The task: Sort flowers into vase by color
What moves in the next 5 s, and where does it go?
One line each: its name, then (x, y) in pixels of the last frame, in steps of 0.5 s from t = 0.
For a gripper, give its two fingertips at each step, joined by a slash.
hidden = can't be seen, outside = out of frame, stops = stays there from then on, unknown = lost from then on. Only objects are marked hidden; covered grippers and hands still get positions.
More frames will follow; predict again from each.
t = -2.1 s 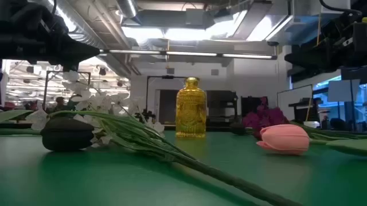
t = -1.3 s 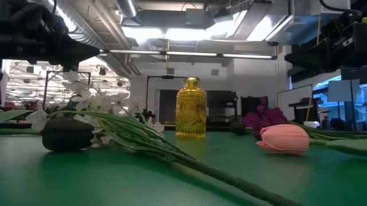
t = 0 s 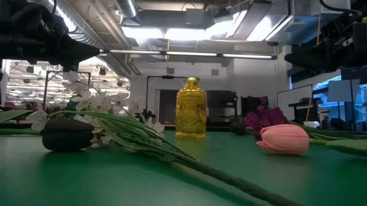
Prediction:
robot's left gripper: (98, 51)/(98, 51) (98, 51)/(98, 51) (98, 51)/(98, 51) (98, 51)/(98, 51) (98, 51)/(98, 51) (97, 52)/(97, 52) (110, 49)/(110, 46) (117, 74)/(120, 67) (102, 99)/(109, 99) (103, 113)/(109, 113) (107, 120)/(111, 121)

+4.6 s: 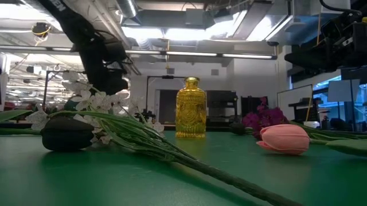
pink tulip with green leaves: hidden hidden hidden hidden hidden (166, 57) (184, 26) (194, 21) (188, 31) (183, 39) (184, 45)
robot's left gripper: (106, 111)/(112, 112) (105, 124)/(110, 125) (100, 129)/(106, 130) (94, 129)/(96, 130) (110, 123)/(110, 123) (154, 72)/(154, 72) (193, 9)/(193, 9) (195, 16)/(195, 16) (191, 27)/(191, 27) (184, 38)/(184, 38) (186, 40)/(186, 40)

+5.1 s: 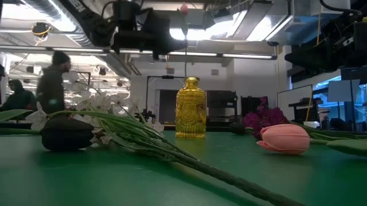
pink tulip with green leaves: (185, 47) (189, 53) (191, 62) (191, 67) (195, 67) (200, 67) (203, 66) stops
robot's left gripper: (187, 46)/(187, 46) (190, 58)/(191, 58) (189, 71)/(191, 69) (174, 71)/(179, 69) (158, 46)/(161, 39) (125, 69)/(128, 63) (87, 83)/(92, 78) (68, 86)/(76, 83) (73, 89)/(80, 88) (62, 109)/(68, 111) (60, 123)/(62, 126)

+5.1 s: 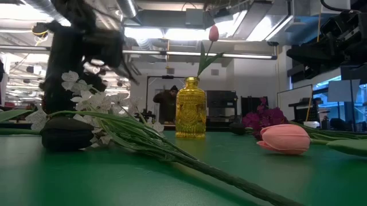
white flower bunch: (97, 121) (97, 121) (116, 94) (148, 34) (172, 26) (182, 39) (183, 54) (185, 68) (188, 74) (188, 78) (188, 78)
robot's left gripper: (50, 130)/(52, 134) (49, 137)/(50, 138) (66, 123)/(66, 123) (151, 31)/(151, 31) (181, 31)/(181, 31) (187, 49)/(187, 49) (188, 64)/(189, 64) (185, 78)/(186, 77) (182, 69)/(188, 65) (149, 44)/(155, 36) (141, 28)/(147, 14)

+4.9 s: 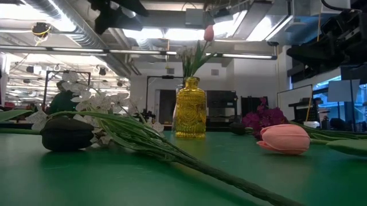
purple flower bunch: (290, 124) (290, 124) (290, 124) (290, 124) (290, 124) (290, 124) (290, 124) (290, 124) (290, 124) (288, 122) (279, 88)
robot's left gripper: (142, 29)/(148, 16) (138, 37)/(145, 20) (134, 57)/(141, 37) (117, 24)/(122, 2) (132, 11)/outside outside outside outside outside stops
robot's right gripper: (291, 51)/(291, 51) (291, 49)/(291, 49) (291, 49)/(291, 50) (305, 23)/(301, 26) (306, 55)/(296, 65) (307, 115)/(301, 120) (311, 109)/(301, 110) (324, 119)/(309, 117) (341, 146)/(326, 142) (330, 142)/(327, 142) (302, 105)/(301, 105)

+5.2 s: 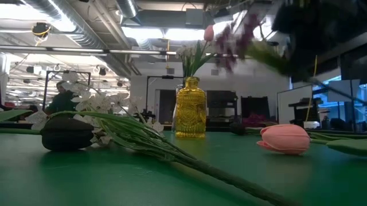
purple flower bunch: (273, 58) (261, 1) (216, 6) (209, 8) (203, 10) (198, 14) (196, 21) (195, 28) (193, 40) (192, 47) (192, 47)
robot's left gripper: outside outside (140, 24)/(146, 13) (147, 18)/(151, 6) (138, 37)/(140, 24) (138, 36)/(140, 22) (138, 36)/(140, 23) (138, 36)/(140, 22) (138, 36)/(140, 22) (137, 36)/(138, 22) (136, 35)/(137, 20)
robot's right gripper: (284, 67)/(284, 67) outside outside outside outside outside (190, 21)/(190, 22) (190, 30)/(188, 35) (200, 39)/(195, 47) (239, 43)/(232, 53) (272, 100)/(275, 101)

